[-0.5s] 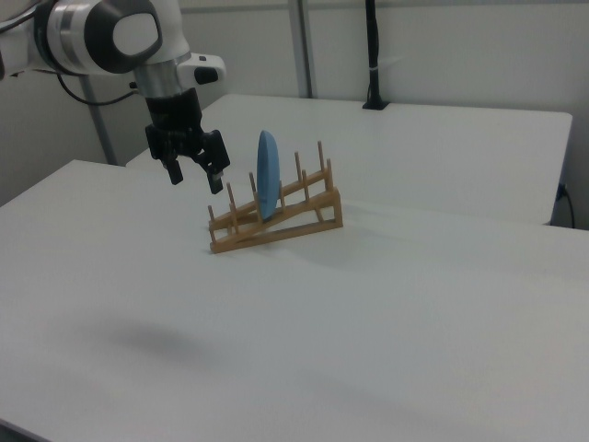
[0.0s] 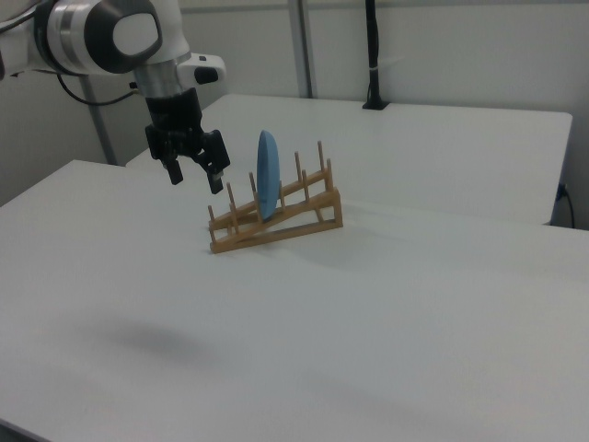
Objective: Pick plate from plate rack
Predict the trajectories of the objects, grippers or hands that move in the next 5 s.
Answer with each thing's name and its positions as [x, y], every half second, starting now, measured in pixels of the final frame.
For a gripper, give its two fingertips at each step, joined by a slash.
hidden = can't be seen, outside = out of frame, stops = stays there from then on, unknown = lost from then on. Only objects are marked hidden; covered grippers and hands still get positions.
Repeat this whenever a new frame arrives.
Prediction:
blue plate: [268, 175] [268, 175] [268, 175] [268, 175] [268, 175] [268, 175] [268, 175] [268, 166] [267, 156] [267, 146] [256, 128]
gripper: [215, 191]/[179, 183] [216, 191]/[179, 183] [217, 191]/[180, 183] [232, 175]/[195, 168] [257, 146]/[222, 147] [271, 158]/[253, 160] [282, 159]/[266, 161] [280, 156]/[268, 158] [275, 156]/[271, 157] [277, 137]/[276, 137] [272, 115]/[270, 115]

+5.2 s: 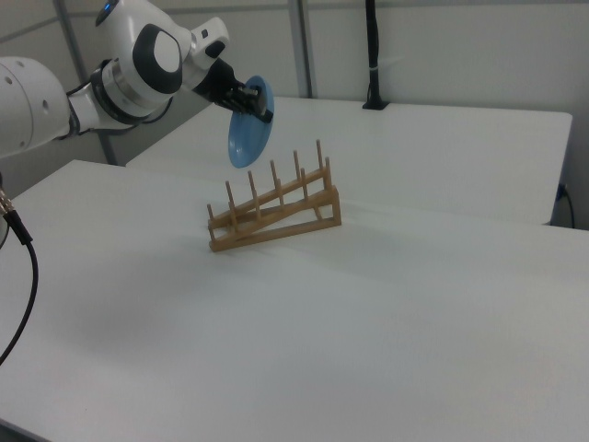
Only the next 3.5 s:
blue plate: [251, 122] [201, 174] [167, 222] [163, 260] [160, 298] [157, 324] stops
gripper: [268, 118]/[267, 118] [231, 157]/[230, 157] [194, 227]/[192, 227] [198, 281]/[196, 281] [205, 295]/[200, 296] [225, 254]/[186, 260] [207, 202]/[170, 200] [187, 191]/[154, 186]

